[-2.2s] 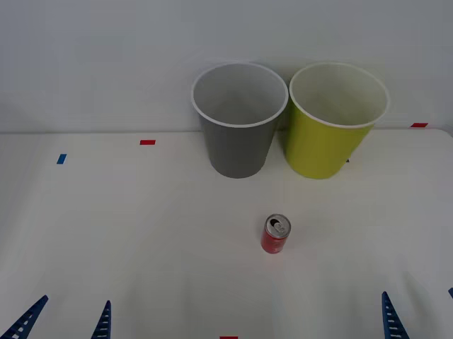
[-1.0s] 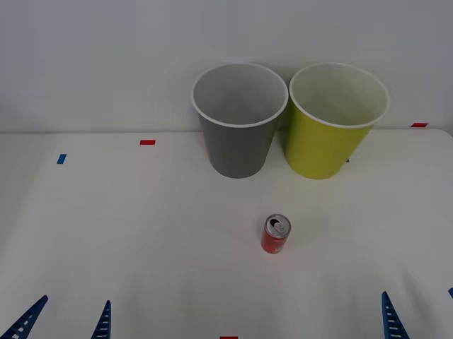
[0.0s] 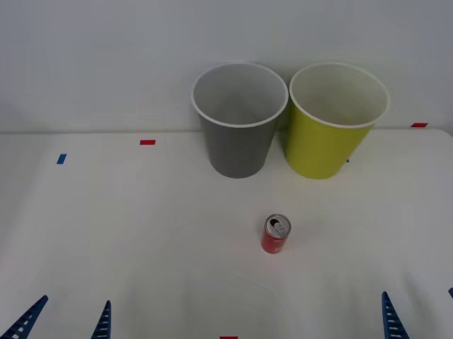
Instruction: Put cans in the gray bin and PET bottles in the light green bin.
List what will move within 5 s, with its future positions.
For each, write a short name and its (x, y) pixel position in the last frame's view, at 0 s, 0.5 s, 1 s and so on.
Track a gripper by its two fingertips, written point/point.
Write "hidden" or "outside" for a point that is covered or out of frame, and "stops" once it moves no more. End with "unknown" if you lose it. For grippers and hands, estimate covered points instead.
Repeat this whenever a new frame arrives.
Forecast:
robot's right gripper: (388, 295)/(449, 291) (388, 295)/(449, 291) (383, 299)/(444, 295) (344, 301)/(397, 286) (313, 290)/(361, 270) (291, 270)/(337, 251) (270, 256)/(313, 236) (259, 243)/(300, 223) (251, 233)/(291, 213) (254, 233)/(289, 215) (268, 224)/(273, 221)

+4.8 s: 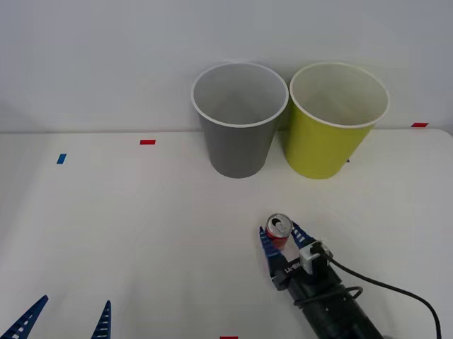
red soda can: (277, 233) (279, 231) (285, 220) (285, 197) (288, 167) (278, 118) (267, 73) (258, 54) (249, 52) (248, 50) (239, 130)
robot's right gripper: (263, 227)/(279, 219) (271, 222)/(271, 222) (277, 208)/(278, 208) (275, 184)/(275, 184) (278, 152)/(279, 151) (267, 101)/(268, 101) (257, 54)/(258, 54) (249, 34)/(250, 34) (240, 38)/(240, 38) (236, 37)/(245, 36) (221, 33)/(272, 24)

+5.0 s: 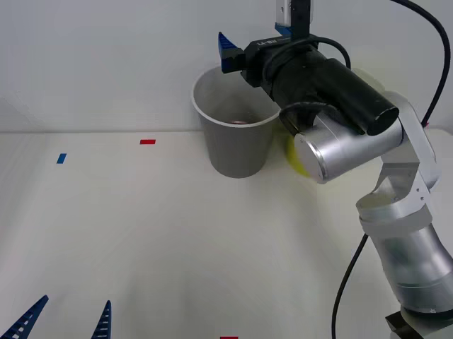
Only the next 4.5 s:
robot's right gripper: (221, 33)/(272, 24) (265, 52)/(322, 44) (316, 114)/(375, 107) (333, 143)/(391, 137) (341, 195)/(399, 184) (353, 230)/(412, 225) (366, 282)/(425, 279) (371, 297)/(430, 295) stops

